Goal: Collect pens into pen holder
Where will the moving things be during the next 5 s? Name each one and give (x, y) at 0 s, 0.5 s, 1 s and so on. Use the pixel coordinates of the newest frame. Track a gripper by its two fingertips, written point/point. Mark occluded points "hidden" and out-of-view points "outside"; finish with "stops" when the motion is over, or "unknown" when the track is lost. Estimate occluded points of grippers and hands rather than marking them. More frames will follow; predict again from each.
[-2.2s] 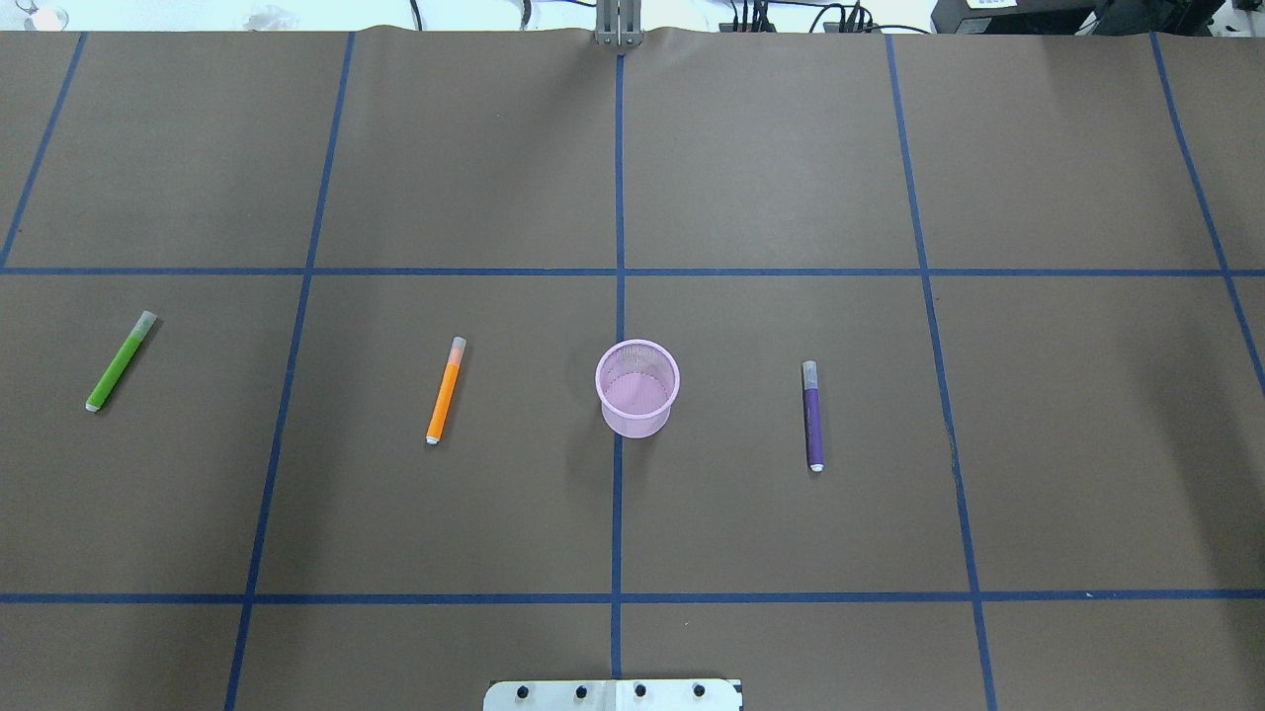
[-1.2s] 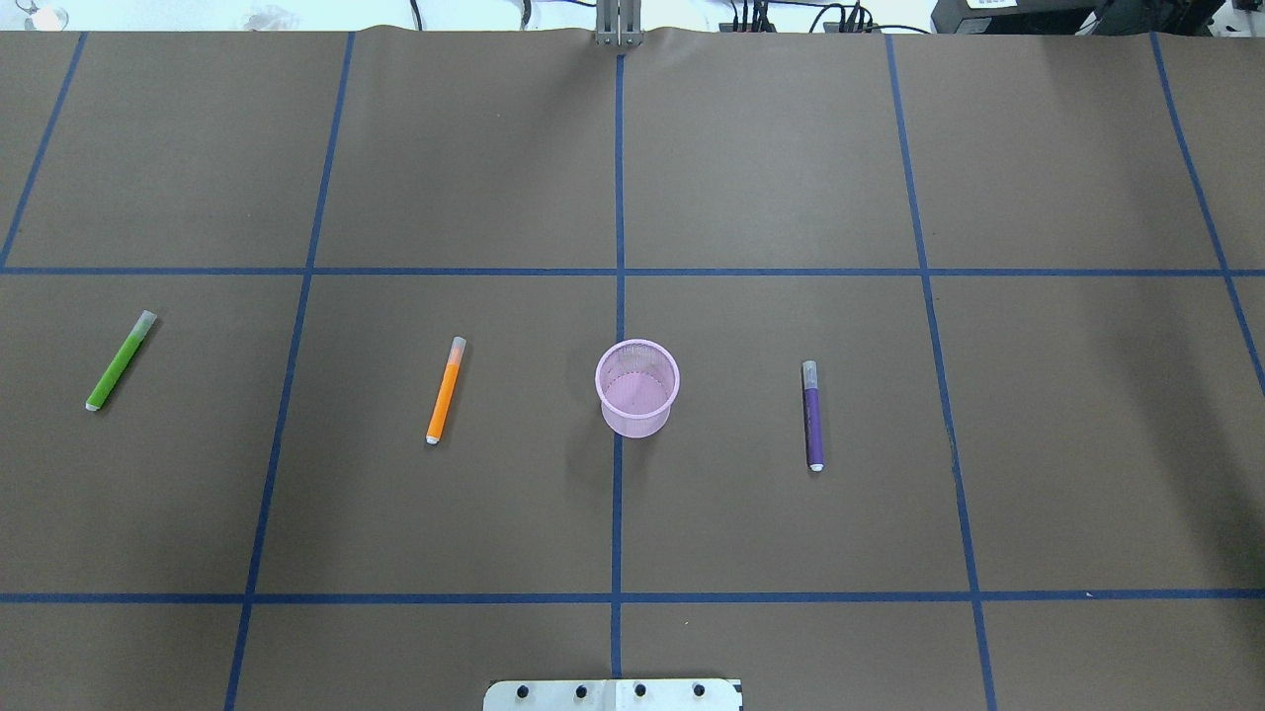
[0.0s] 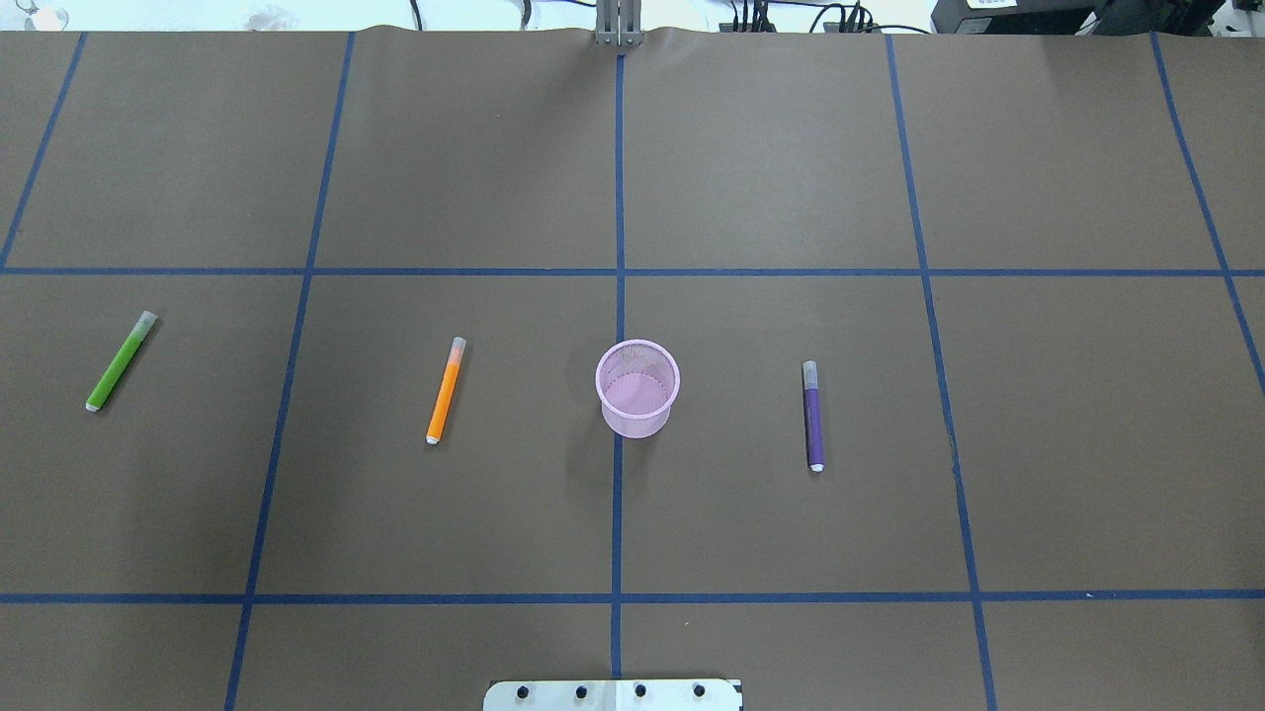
yellow pen: hidden hidden hidden hidden hidden hidden hidden hidden (1261, 229) (1005, 181) (778, 235)
robot's right gripper: outside outside outside outside outside outside outside outside (1197, 188)/(1207, 182) (980, 152)/(989, 147) (774, 203)/(785, 197)

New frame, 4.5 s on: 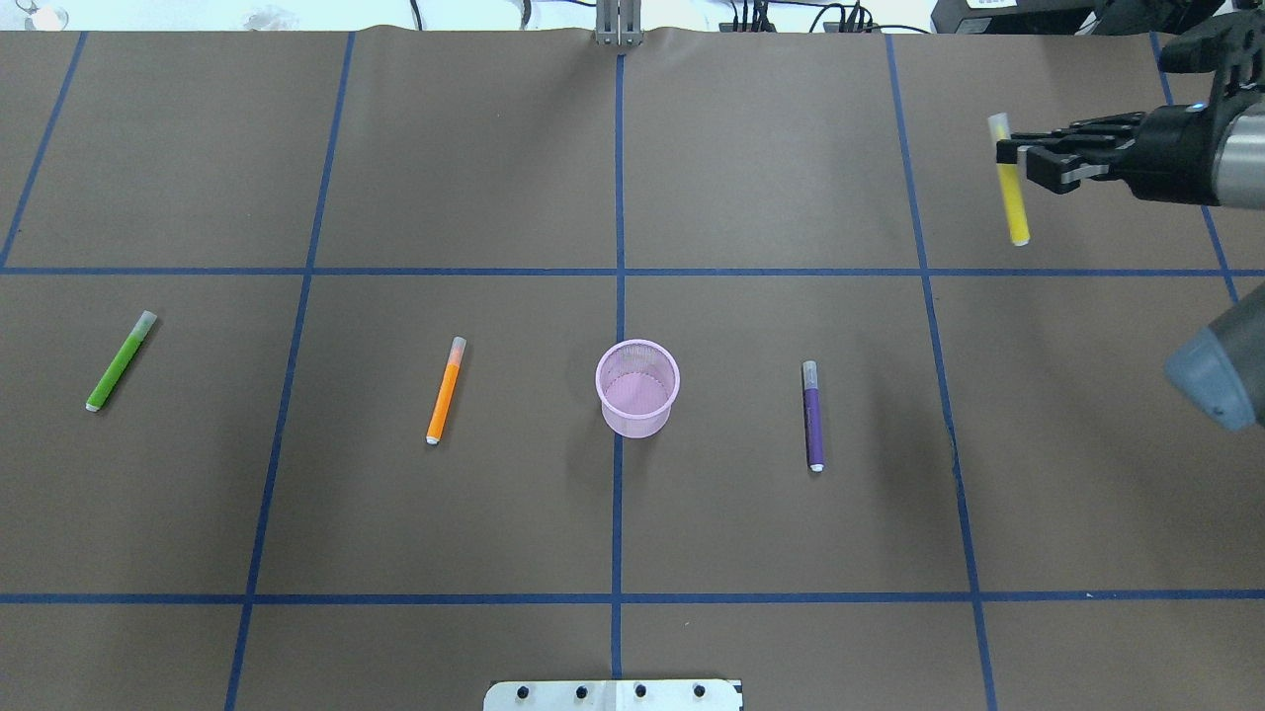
yellow pen: (1010, 180) (783, 234) (670, 304) (643, 345) (635, 367) (632, 379) stops
robot's left gripper: outside outside outside outside outside outside outside/(17, 272) (24, 278)/(90, 307) (101, 290)/(161, 312) (128, 305)/(158, 317) (134, 322)/(159, 331)
robot's right gripper: (985, 152)/(994, 146) (778, 201)/(789, 195) (656, 284)/(668, 279) (638, 325)/(651, 320) (618, 337)/(640, 329) (588, 309)/(653, 279) (640, 222)/(706, 200) (828, 161)/(907, 152) (982, 141)/(1063, 125) (1001, 140)/(1082, 123) (998, 141)/(1079, 123)

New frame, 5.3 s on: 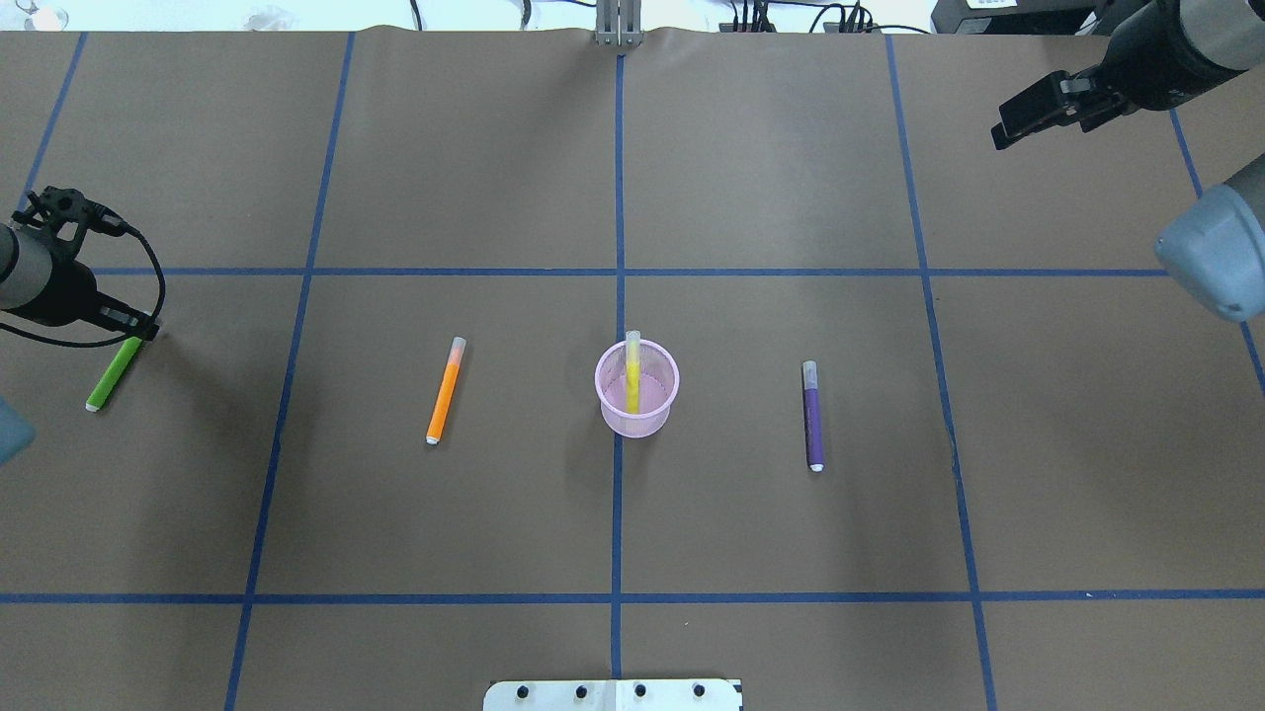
green pen: (121, 361) (118, 360) (122, 357) (203, 315) (365, 275) (525, 271) (644, 319) (641, 373) stops
robot's left gripper: (135, 329)/(154, 337) (129, 336)/(146, 344) (137, 336)/(148, 341) (215, 269)/(224, 275) (358, 216)/(366, 225) (566, 248)/(575, 258) (655, 292)/(664, 302) (655, 303)/(679, 329) (640, 286)/(692, 342) (597, 243)/(659, 300) (442, 220)/(515, 269)
robot's right gripper: (998, 140)/(1079, 123) (999, 140)/(1080, 123) (999, 140)/(1080, 122) (1002, 139)/(1083, 121) (1032, 137)/(1112, 114) (1061, 138)/(1137, 115) (1065, 138)/(1141, 115) (1066, 139)/(1142, 116) (1063, 137)/(1140, 114) (1051, 137)/(1128, 119) (973, 173)/(1051, 163)

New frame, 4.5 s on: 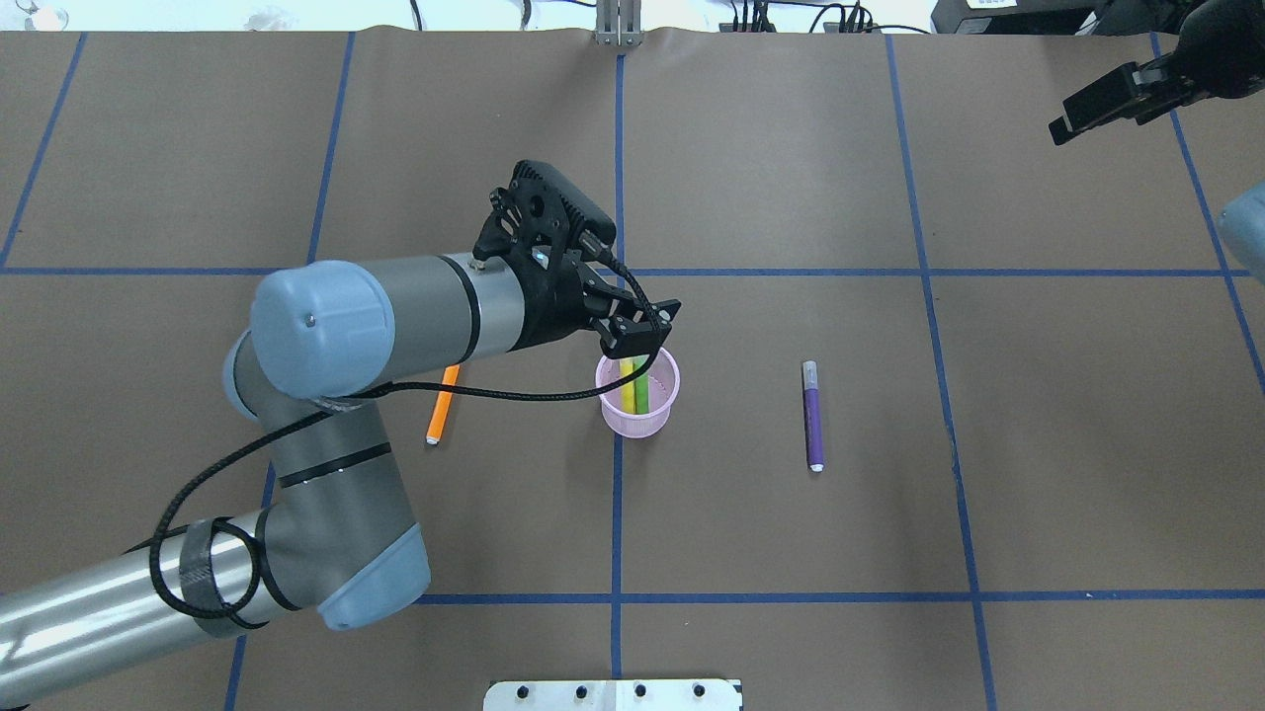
robot's left gripper: (599, 244)/(661, 302) (445, 220)/(518, 270) (327, 234)/(406, 278) (305, 245)/(383, 290) stops
robot's right gripper: (1052, 137)/(1129, 118) (975, 172)/(1053, 162) (872, 257)/(953, 256) (813, 348)/(890, 350) (793, 390)/(862, 392) (805, 402)/(843, 403) (806, 407)/(840, 407) (792, 404)/(821, 403) stops

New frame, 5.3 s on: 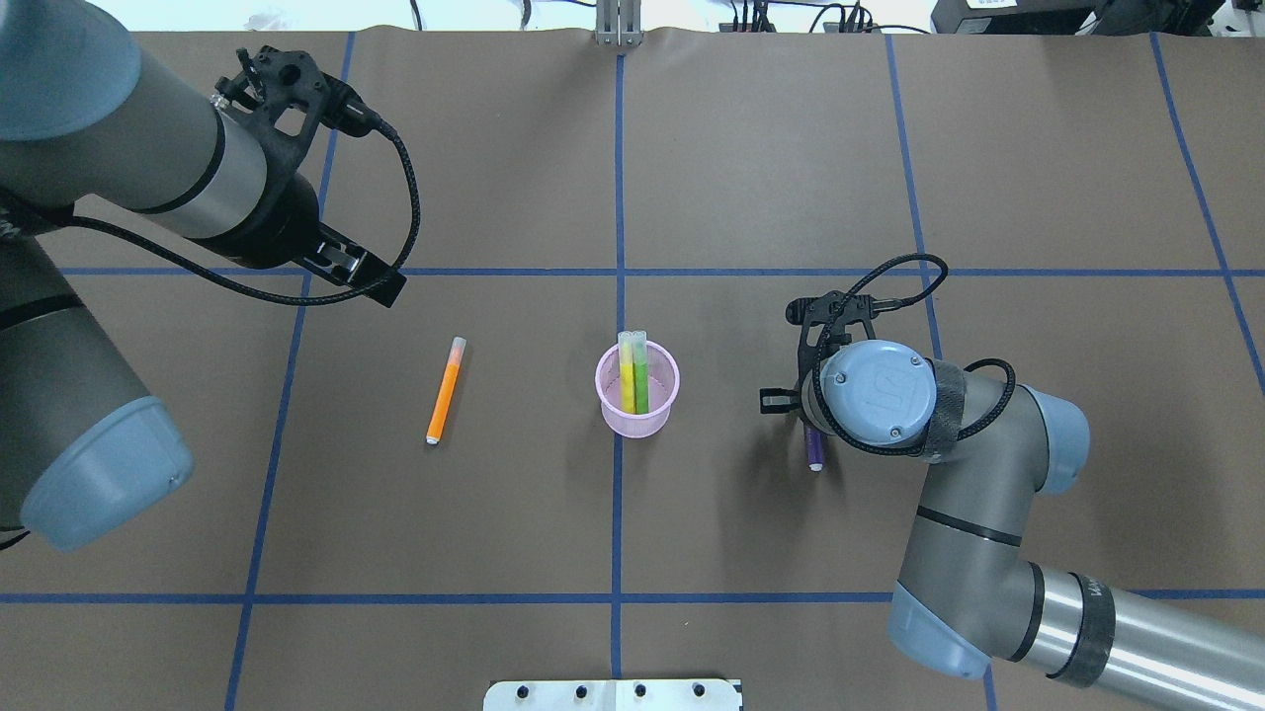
purple pen: (812, 417) (812, 417) (810, 410) (781, 343) (728, 282) (683, 307) (663, 342) (653, 371) hidden (648, 377) (648, 377)
robot's left gripper: (314, 250)/(392, 294) (315, 249)/(394, 293) (318, 248)/(396, 292) (321, 246)/(399, 290) (333, 242)/(410, 284) (345, 239)/(420, 280) (347, 238)/(422, 279) (346, 239)/(421, 279) (345, 242)/(420, 282) (378, 302)/(455, 327) (401, 327)/(472, 348)
robot's right gripper: (799, 403)/(823, 402) (800, 402)/(822, 401) (801, 397)/(814, 396) (775, 319)/(789, 319) (717, 262)/(732, 263) (669, 296)/(685, 296) (647, 325)/(662, 325) (641, 329)/(662, 328) (606, 314)/(689, 314) (686, 242)/(769, 246) (821, 195)/(903, 193)

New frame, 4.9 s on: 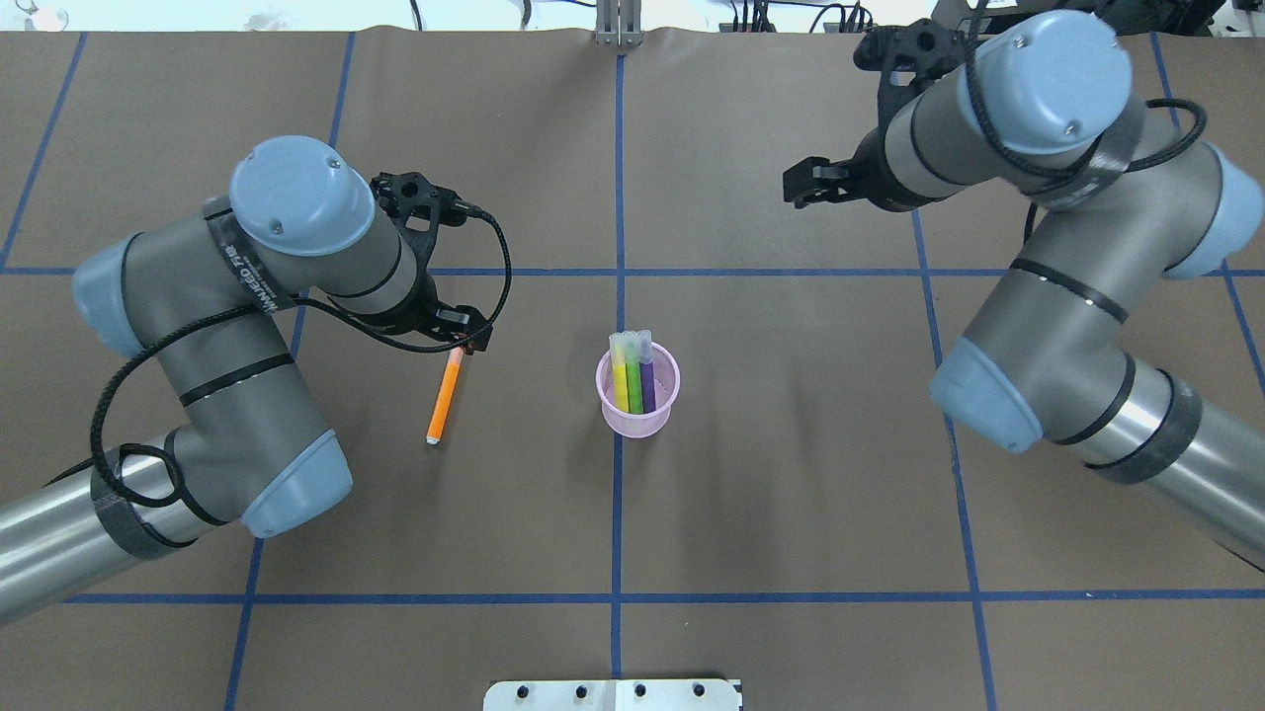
orange pen: (447, 389) (447, 389) (447, 389) (447, 390) (453, 388) (499, 359) (566, 323) (602, 332) (636, 344) (652, 385) (656, 395)
robot's left gripper: (397, 325)/(470, 346) (413, 342)/(477, 362) (425, 358)/(481, 375) (446, 363)/(474, 372) (459, 364)/(471, 367) (509, 322)/(521, 327) (581, 279)/(592, 285) (644, 303)/(654, 312) (650, 308)/(659, 318) (645, 301)/(666, 323) (616, 280)/(670, 334)
robot's right gripper: (796, 201)/(877, 201) (860, 189)/(942, 184) (877, 191)/(957, 183) (881, 190)/(961, 182) (882, 189)/(963, 181) (886, 191)/(967, 183) (888, 192)/(969, 183) (891, 188)/(972, 180) (891, 186)/(972, 178) (891, 184)/(973, 177) (960, 167)/(1039, 153)

